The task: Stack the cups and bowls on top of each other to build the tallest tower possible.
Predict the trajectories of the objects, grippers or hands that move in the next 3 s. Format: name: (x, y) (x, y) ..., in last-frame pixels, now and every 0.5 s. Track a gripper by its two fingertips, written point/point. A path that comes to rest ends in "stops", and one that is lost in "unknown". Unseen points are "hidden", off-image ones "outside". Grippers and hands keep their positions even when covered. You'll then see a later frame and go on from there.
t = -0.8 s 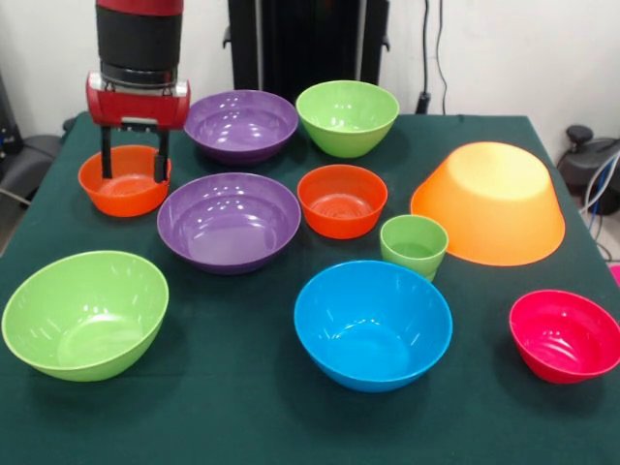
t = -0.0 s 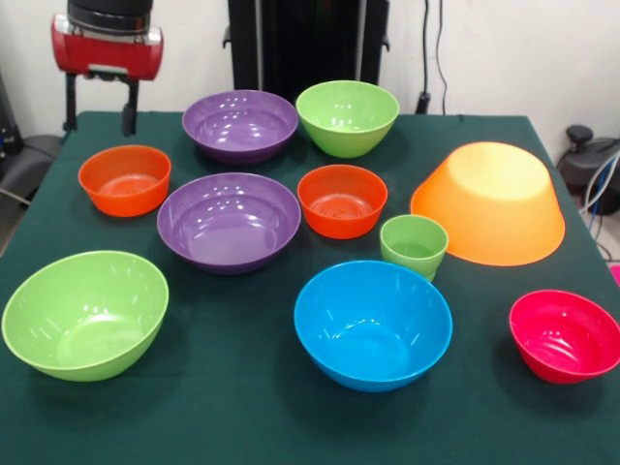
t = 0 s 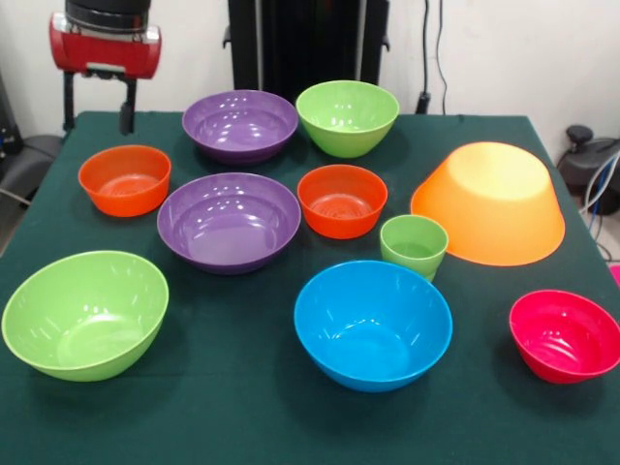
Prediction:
purple bowl: (229, 223) (229, 223) (229, 223) (229, 223) (231, 223) (239, 222) (272, 217)
small orange bowl: (342, 201) (342, 201) (342, 201) (342, 201) (342, 201) (344, 199) (368, 188)
gripper: (124, 133)/(85, 129) (82, 142)/(43, 139) (95, 191)/(59, 192) (127, 229)/(94, 232) (120, 250)/(86, 255) (171, 260)/(137, 268) (227, 253)/(194, 263)

